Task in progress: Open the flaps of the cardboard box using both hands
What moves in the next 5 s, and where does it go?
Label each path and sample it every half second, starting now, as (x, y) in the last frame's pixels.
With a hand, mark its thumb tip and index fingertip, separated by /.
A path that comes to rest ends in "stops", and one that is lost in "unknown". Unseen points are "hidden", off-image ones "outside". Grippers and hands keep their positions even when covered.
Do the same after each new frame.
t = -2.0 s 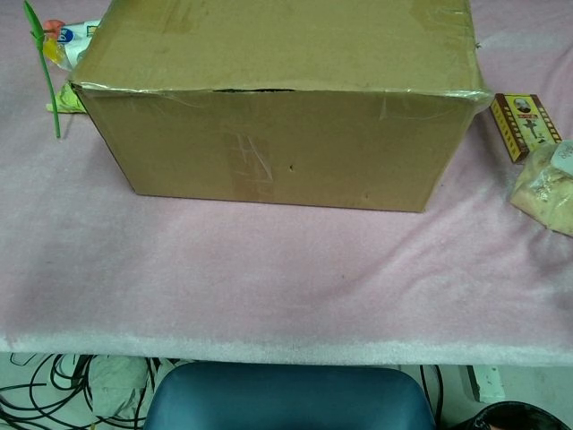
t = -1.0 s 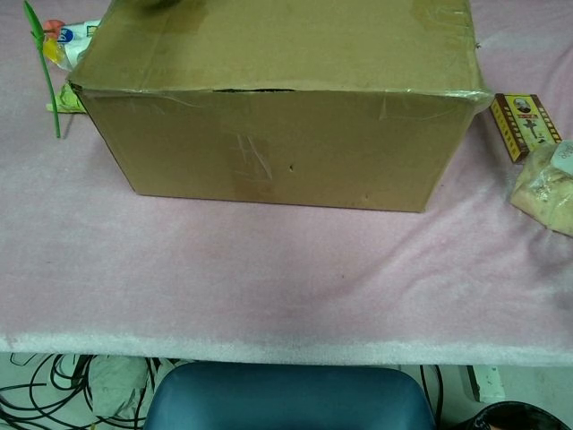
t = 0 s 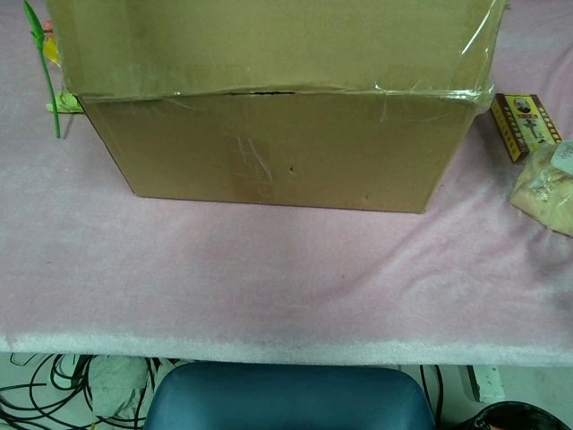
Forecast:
brown cardboard box: (278, 93) (278, 90) (286, 128) (287, 132) (287, 132) (287, 132) (287, 132) (287, 132) (287, 131) (288, 128) (289, 125)
right robot hand: outside outside outside outside outside outside outside (304, 22)/(280, 27) (308, 47)/(278, 51) (312, 43)/(281, 47) outside

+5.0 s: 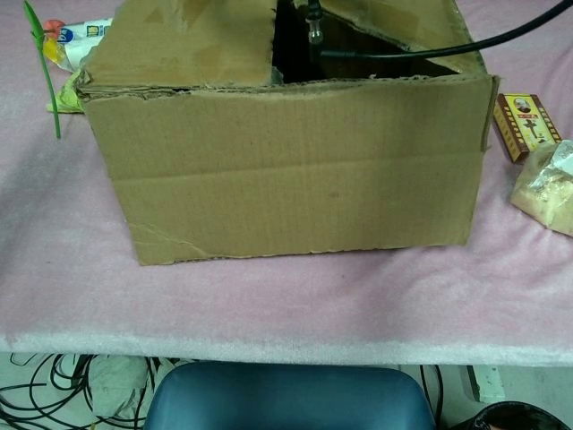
brown cardboard box: (289, 125) (281, 116) (281, 116) (282, 115) stops

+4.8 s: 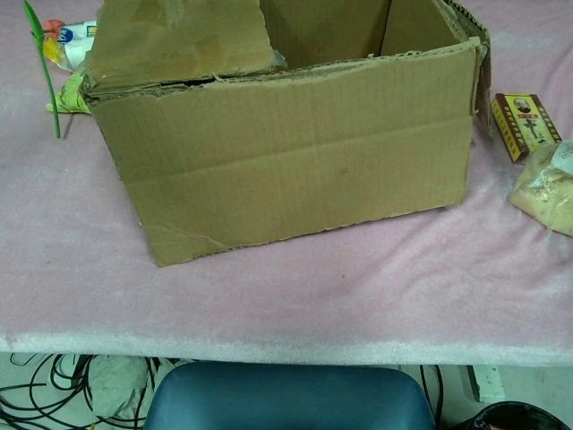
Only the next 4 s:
brown cardboard box: (286, 114) (286, 114) (286, 114) (286, 114) (285, 114) (278, 112) (274, 111) (279, 116) (279, 116)

